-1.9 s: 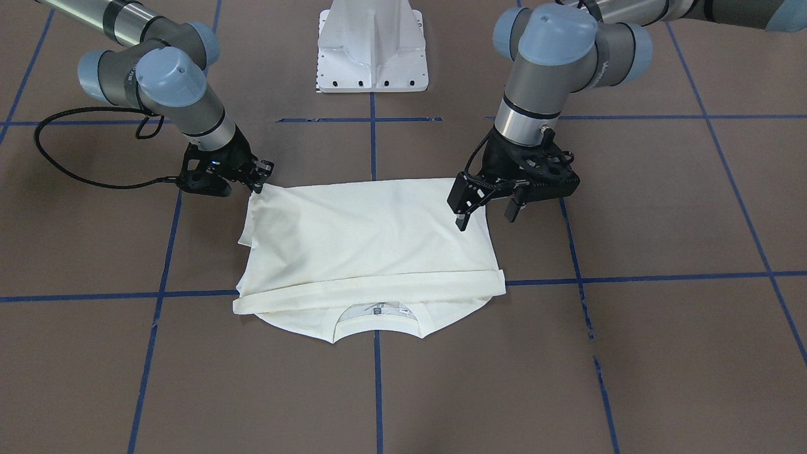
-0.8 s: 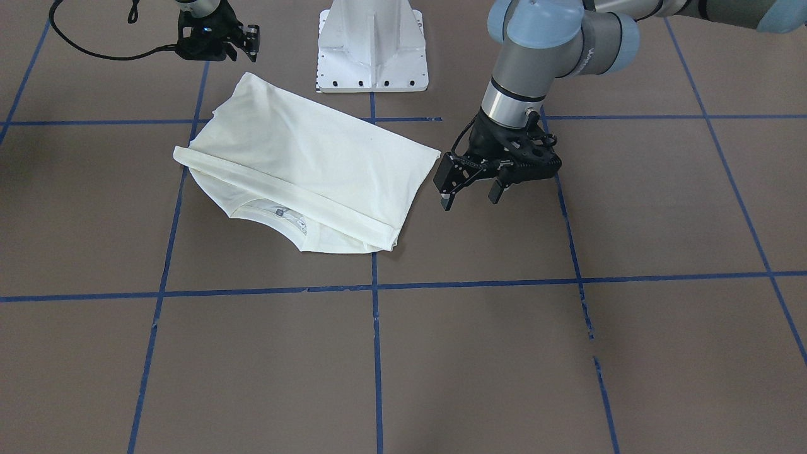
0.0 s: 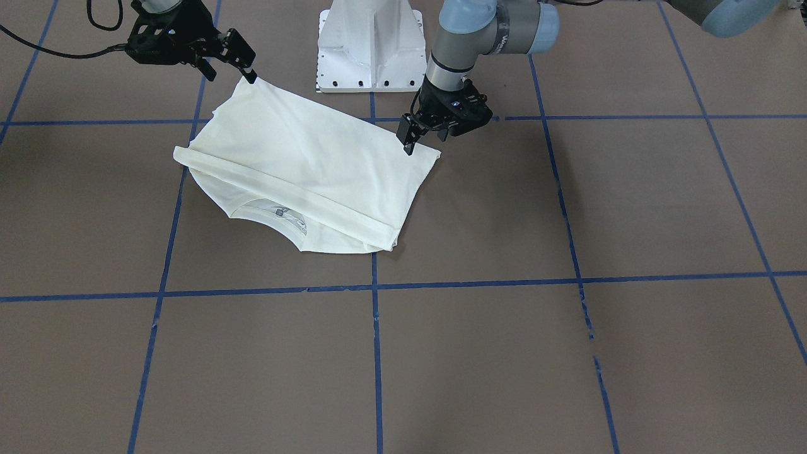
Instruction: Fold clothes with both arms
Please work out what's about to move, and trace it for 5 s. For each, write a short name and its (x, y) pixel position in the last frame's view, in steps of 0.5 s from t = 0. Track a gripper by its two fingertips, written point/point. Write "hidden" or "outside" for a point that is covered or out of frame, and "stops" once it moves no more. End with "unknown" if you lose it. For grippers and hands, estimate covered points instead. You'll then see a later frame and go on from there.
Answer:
white T-shirt: (309, 169) (309, 169) (309, 169) (309, 169) (328, 193) (348, 217) (365, 238) (371, 250) (377, 261) (381, 267) (381, 267)
robot's left gripper: (440, 140)/(409, 153) (443, 143)/(417, 156) (442, 151)/(423, 160) (430, 156)/(429, 156) (453, 193)/(452, 194) (462, 263)/(461, 264) (444, 337)/(443, 337) (457, 369)/(456, 369) (472, 375)/(457, 380) (484, 353)/(437, 362) (504, 271)/(457, 269)
robot's right gripper: (255, 85)/(218, 83) (260, 92)/(223, 90) (260, 93)/(223, 91) (258, 94)/(221, 92) (255, 96)/(218, 93) (251, 99)/(214, 96) (247, 101)/(210, 97) (248, 106)/(211, 102) (252, 114)/(215, 110) (279, 140)/(240, 134) (315, 160)/(271, 158)

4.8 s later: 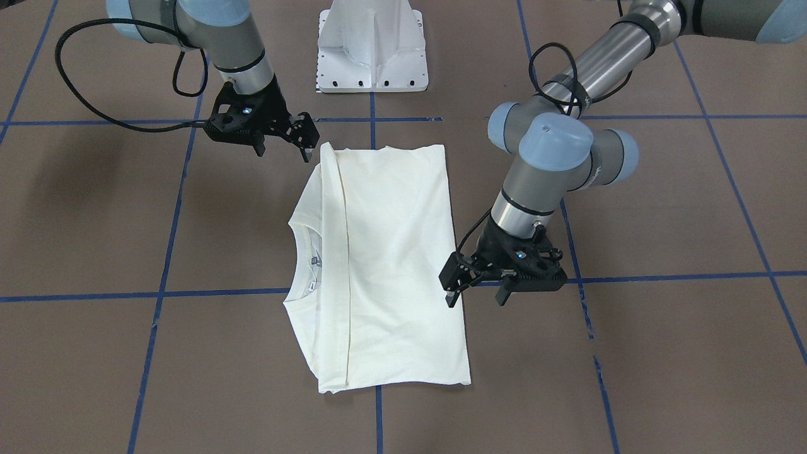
robot's left gripper: (496, 309)/(449, 311) (506, 200)/(458, 195) (507, 174)/(459, 169) (500, 172)/(453, 166) (499, 173)/(452, 167) (496, 171)/(449, 166) stops
robot's right gripper: (306, 158)/(263, 153) (328, 149)/(285, 153) (349, 153)/(307, 158) (348, 163)/(308, 168) (340, 165)/(300, 169) (326, 171)/(285, 173) (284, 186)/(239, 188) (300, 192)/(253, 196) (336, 229)/(292, 235) stops

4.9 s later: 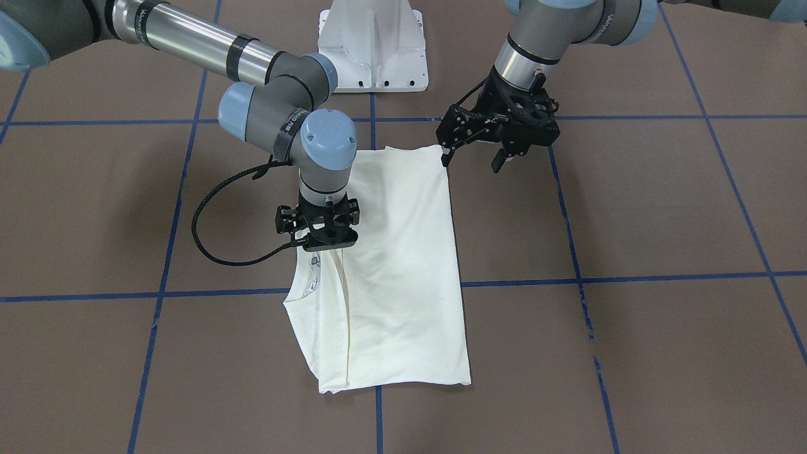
robot's left gripper: (491, 171)/(445, 165) (491, 172)/(445, 166) (488, 172)/(441, 167) (479, 168)/(434, 164) (452, 150)/(417, 156) (455, 143)/(424, 155) (448, 149)/(420, 160) (446, 155)/(424, 164) (436, 159)/(432, 161) (430, 153)/(429, 153) (428, 151)/(427, 152)
robot's right gripper: (337, 232)/(294, 237) (321, 240)/(276, 244) (267, 254)/(218, 257) (294, 243)/(242, 250) (314, 188)/(264, 196) (319, 157)/(271, 163) (319, 155)/(271, 161) (319, 154)/(271, 160) (317, 155)/(269, 161) (324, 151)/(277, 153) (339, 152)/(298, 144)

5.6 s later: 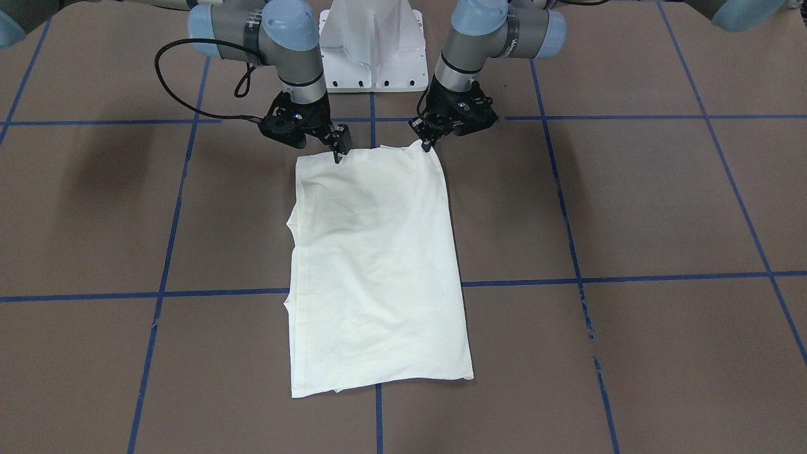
white T-shirt: (376, 270) (376, 270) (376, 270) (376, 270) (376, 270) (376, 270) (376, 270) (376, 270) (376, 270) (376, 270) (379, 226)
robot's left gripper: (425, 151)/(424, 151) (425, 151)/(424, 151) (423, 150)/(422, 150) (424, 151)/(423, 151) (424, 151)/(423, 151) (424, 151)/(423, 151) (424, 151)/(423, 151) (424, 151)/(423, 152) (424, 152)/(423, 152) (422, 150)/(421, 151) (418, 120)/(417, 121)
robot's right gripper: (337, 161)/(302, 147) (339, 168)/(306, 151) (338, 170)/(305, 153) (344, 172)/(311, 156) (344, 174)/(311, 157) (340, 174)/(308, 157) (339, 174)/(308, 157) (336, 172)/(316, 161) (332, 170)/(324, 166) (334, 166)/(333, 165) (335, 136)/(334, 135)

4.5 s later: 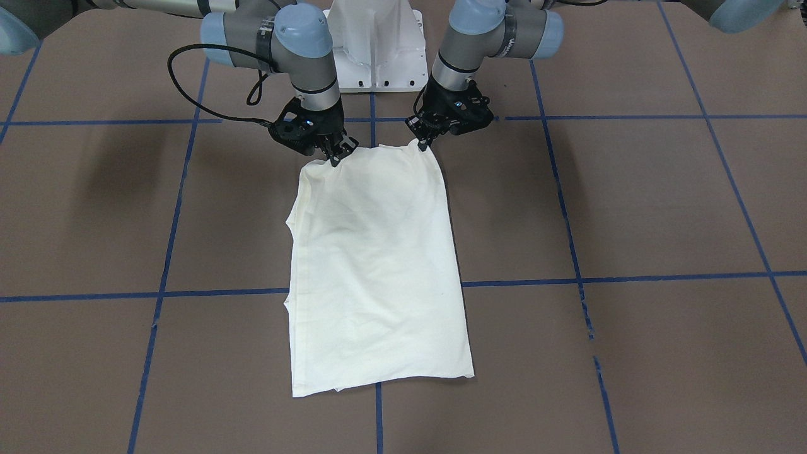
white T-shirt: (376, 270) (379, 223) (382, 194) (383, 197) (386, 208) (389, 229) (390, 245) (388, 247) stops
robot's left gripper: (422, 150)/(421, 150) (417, 115)/(416, 116) (414, 65)/(413, 65) (425, 86)/(424, 86) (446, 149)/(445, 150) (453, 228)/(452, 228) (476, 262)/(458, 268) (510, 270)/(469, 278) (468, 231)/(432, 231) (457, 236)/(425, 231) (440, 225)/(411, 218)
robot's right gripper: (335, 165)/(333, 164) (335, 132)/(333, 132) (334, 98)/(332, 97) (326, 130)/(325, 129) (337, 188)/(335, 188) (346, 256)/(345, 256) (347, 291)/(333, 286) (338, 307)/(293, 291) (298, 307)/(247, 292) (260, 302)/(207, 287) (253, 304)/(200, 288)

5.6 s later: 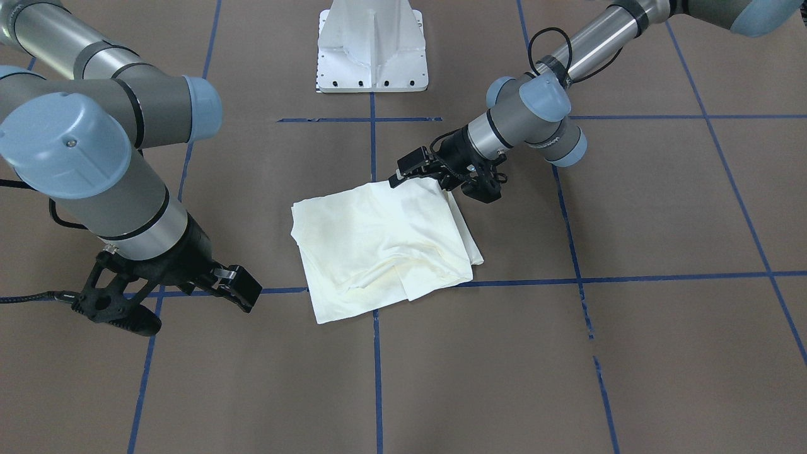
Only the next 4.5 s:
white T-shirt: (383, 246) (383, 239) (382, 233) stops
robot's left gripper: (418, 196)/(390, 186) (411, 161)/(383, 148) (434, 151)/(407, 137) (518, 198)/(487, 182) (726, 263)/(671, 249) outside/(805, 247) outside outside outside outside
robot's right gripper: (249, 306)/(195, 290) (245, 308)/(191, 291) (236, 309)/(181, 294) (173, 302)/(116, 293) (52, 298)/outside outside outside outside outside outside

